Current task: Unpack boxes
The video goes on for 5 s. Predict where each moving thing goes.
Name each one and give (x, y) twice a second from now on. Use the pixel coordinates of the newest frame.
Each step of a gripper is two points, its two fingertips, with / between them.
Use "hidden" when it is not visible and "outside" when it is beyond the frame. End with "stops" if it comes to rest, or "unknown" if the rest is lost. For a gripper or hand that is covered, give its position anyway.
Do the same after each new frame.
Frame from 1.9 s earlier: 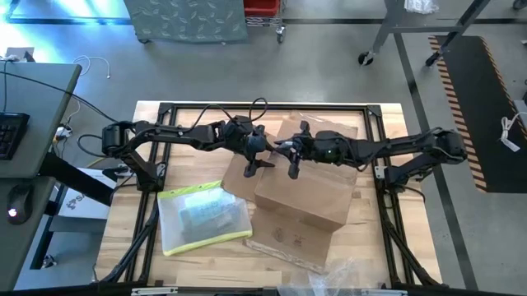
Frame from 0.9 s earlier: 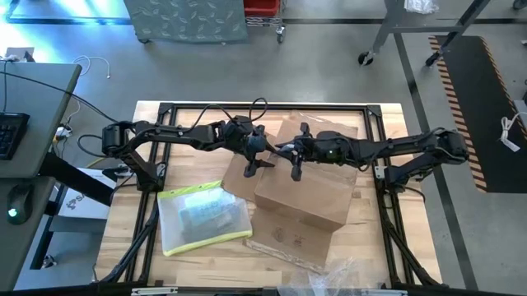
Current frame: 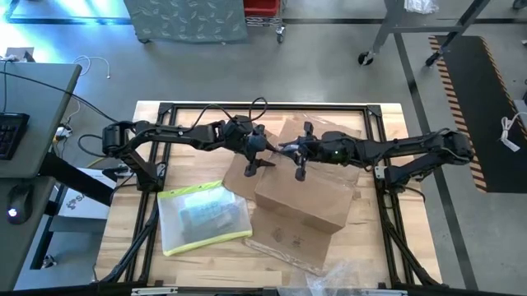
gray utility knife: (289, 149) (287, 151) (287, 150) (287, 146) (288, 143) (289, 145) (290, 146) (295, 149) (314, 153) (334, 158) (348, 160)
robot's right gripper: (277, 150)/(278, 146) (274, 154)/(274, 151) (275, 151)/(275, 148) (276, 150)/(277, 147) (276, 144)/(277, 141) (276, 147)/(277, 144) (277, 150)/(277, 147) (285, 151)/(286, 148) (299, 155)/(300, 152) (322, 161)/(324, 158) (339, 163)/(340, 161)

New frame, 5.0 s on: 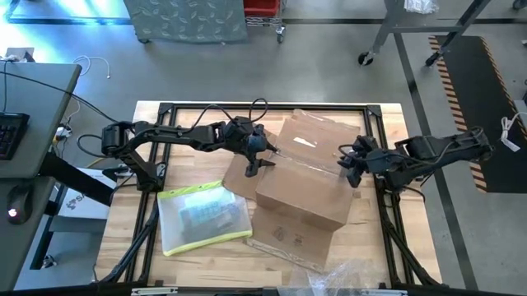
brown cardboard box: (299, 188) (302, 187) (318, 188) (324, 190) (311, 188) (298, 187) (293, 186) stops
gray utility knife: (348, 160) (359, 160) (368, 160) (340, 155) (340, 157) (339, 160) (331, 182) (329, 182) (329, 186) (334, 178) (329, 179)
clear plastic wrap: (323, 280) (323, 280) (324, 281) (324, 281) (318, 279) (313, 278) stops
robot's left gripper: (273, 153)/(271, 165) (273, 152)/(272, 164) (264, 157)/(263, 168) (264, 145)/(265, 156) (299, 180)/(298, 185) (275, 168)/(275, 168) (262, 137)/(262, 137) (305, 178)/(303, 183) (314, 179)/(311, 193) (313, 183)/(309, 196) (315, 176)/(312, 189)
robot's right gripper: (339, 163)/(340, 161) (352, 162)/(353, 159) (357, 160)/(359, 157) (327, 154)/(329, 151) (332, 147)/(334, 144) (329, 154)/(331, 151) (317, 176)/(319, 173) (324, 183)/(324, 178) (321, 183)/(321, 179) (329, 178)/(329, 174) (322, 179)/(322, 175)

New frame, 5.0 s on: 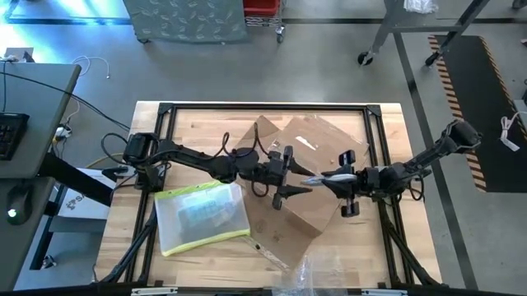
brown cardboard box: (293, 186) (293, 186) (293, 186) (293, 186) (293, 186) (293, 186) (293, 186) (266, 175) (259, 172) (257, 175) (254, 177)
clear zip pouch with yellow trim: (203, 216) (203, 216) (203, 216) (203, 216) (203, 216) (203, 216) (203, 216) (185, 206) (181, 204) (180, 210) (178, 217)
gray utility knife: (329, 179) (328, 176) (322, 172) (310, 163) (302, 160) (310, 164) (334, 166) (338, 174) (329, 188) (320, 182) (311, 172)
clear plastic wrap: (309, 276) (309, 276) (309, 276) (309, 276) (309, 276) (309, 276) (309, 276) (299, 274) stops
robot's left gripper: (315, 176)/(312, 189) (314, 178)/(314, 181) (305, 174)/(305, 177) (287, 163)/(287, 166) (287, 160)/(288, 162) (290, 159)/(291, 163) (307, 146)/(307, 146) (271, 129)/(271, 129) (255, 114)/(255, 114) (203, 99)/(203, 99) (226, 143)/(226, 143)
robot's right gripper: (322, 179)/(322, 175) (319, 177)/(319, 173) (315, 171)/(317, 165) (312, 180)/(314, 162) (300, 162)/(300, 154) (307, 162)/(307, 157) (340, 175)/(342, 169) (342, 181)/(344, 176) (337, 202)/(339, 197) (317, 192)/(319, 187) (310, 176)/(313, 172)

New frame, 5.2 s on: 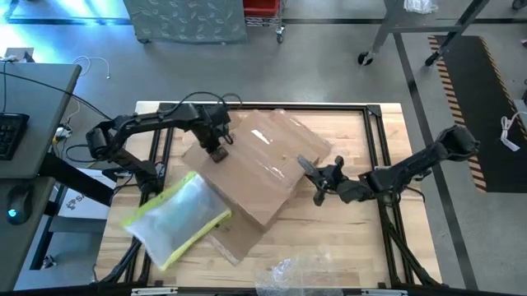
clear zip pouch with yellow trim: (177, 220) (168, 243) (179, 242) stops
gray utility knife: (308, 168) (304, 148) (301, 132) (310, 134) (319, 136) (328, 141) (334, 154) (324, 155) (328, 153) stops
robot's left gripper: (219, 155)/(219, 155) (214, 155)/(214, 155) (207, 156)/(207, 156) (214, 154)/(214, 154) (225, 123)/(225, 123) (273, 145)/(273, 145) (302, 156)/(300, 166) (298, 152)/(298, 166) (298, 152)/(297, 166) (299, 154)/(298, 168) (304, 150)/(303, 165)
robot's right gripper: (304, 172)/(307, 168) (300, 156)/(303, 152) (296, 140)/(299, 135) (298, 134)/(301, 130) (310, 137)/(313, 133) (333, 151)/(335, 146) (340, 162)/(341, 157) (334, 162)/(335, 157) (335, 161)/(336, 156) (334, 163)/(334, 158) (338, 163)/(338, 158)

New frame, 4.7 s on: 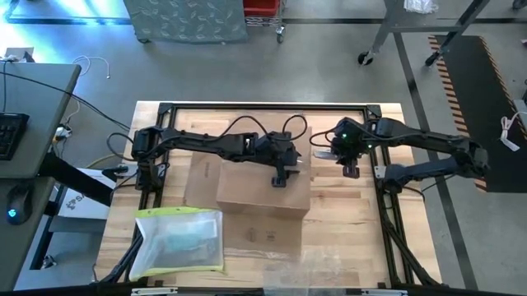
brown cardboard box: (256, 183) (259, 184) (261, 184) (261, 184) (261, 183) (262, 182) (265, 180) (269, 179) (271, 177) stops
gray utility knife: (329, 155) (332, 155) (335, 155) (334, 156) (332, 157) (332, 160) (335, 170) (336, 169) (335, 150) (336, 145) (331, 137)
robot's left gripper: (301, 155)/(299, 169) (303, 154)/(301, 169) (291, 194)/(285, 209) (284, 192)/(280, 207) (285, 191)/(281, 205) (286, 186)/(283, 201) (286, 180)/(286, 194) (287, 178)/(287, 192) (289, 165)/(292, 181) (228, 140)/(232, 146) (240, 158)/(240, 158)
robot's right gripper: (336, 163)/(336, 158) (340, 165)/(340, 160) (345, 164)/(345, 159) (343, 166)/(344, 161) (343, 163)/(343, 158) (341, 168)/(341, 163) (345, 171)/(345, 166) (350, 188)/(348, 183) (338, 163)/(339, 157) (332, 151)/(335, 148) (321, 147)/(324, 145)

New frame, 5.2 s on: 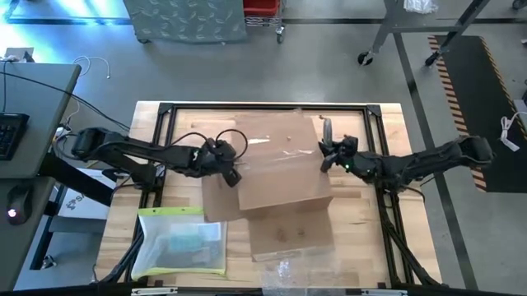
brown cardboard box: (276, 180) (275, 156) (276, 154) (276, 160) (276, 160) (275, 162) (269, 161) (268, 153) (268, 150) stops
gray utility knife: (328, 133) (319, 90) (295, 82) (304, 88) (334, 120) (334, 123) (315, 102) (293, 81) (290, 85) (309, 136) (312, 147)
robot's left gripper: (238, 156)/(238, 156) (233, 144)/(233, 144) (255, 157)/(255, 157) (238, 132)/(238, 132) (227, 111)/(227, 111) (243, 126)/(243, 126) (226, 147)/(226, 147) (212, 144)/(212, 144) (225, 148)/(225, 148) (221, 92)/(221, 92) (233, 107)/(233, 107)
robot's right gripper: (317, 144)/(320, 141) (305, 105)/(309, 102) (283, 87)/(285, 83) (305, 96)/(308, 91) (326, 130)/(329, 127) (325, 136)/(328, 134) (305, 116)/(309, 114) (287, 90)/(290, 86) (286, 86)/(289, 82) (304, 146)/(306, 142) (306, 154)/(308, 150)

